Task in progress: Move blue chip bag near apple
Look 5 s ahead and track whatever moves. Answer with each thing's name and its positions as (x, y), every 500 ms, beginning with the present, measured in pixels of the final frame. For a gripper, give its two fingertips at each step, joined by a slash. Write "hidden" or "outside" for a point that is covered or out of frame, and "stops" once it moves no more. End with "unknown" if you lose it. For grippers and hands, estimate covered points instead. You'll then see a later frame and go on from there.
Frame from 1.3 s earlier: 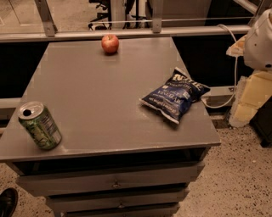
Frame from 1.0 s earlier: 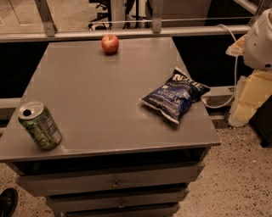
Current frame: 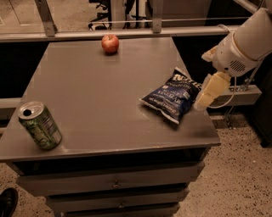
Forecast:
blue chip bag: (174, 95) (174, 95) (174, 95) (174, 91) (178, 80) (181, 71) (178, 69) (159, 54) (146, 39) (140, 36) (135, 37)
robot gripper: (198, 107)/(203, 57) (188, 102)/(197, 60) (180, 97)/(194, 64) (181, 89)/(187, 74) (185, 76)/(188, 68) (188, 65)/(191, 58) (184, 63)/(187, 55) (167, 48)/(170, 42) (154, 33)/(157, 27) (147, 29)/(150, 24) (141, 31)/(144, 25)

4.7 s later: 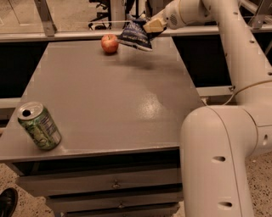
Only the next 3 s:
blue chip bag: (138, 34) (135, 39) (135, 43) (136, 44) (138, 45) stops
robot gripper: (144, 28)/(147, 23) (141, 33)/(143, 27) (140, 36)/(143, 31) (138, 41)/(143, 30) (136, 45)/(144, 29) (138, 47)/(149, 27) (150, 44)/(162, 23)

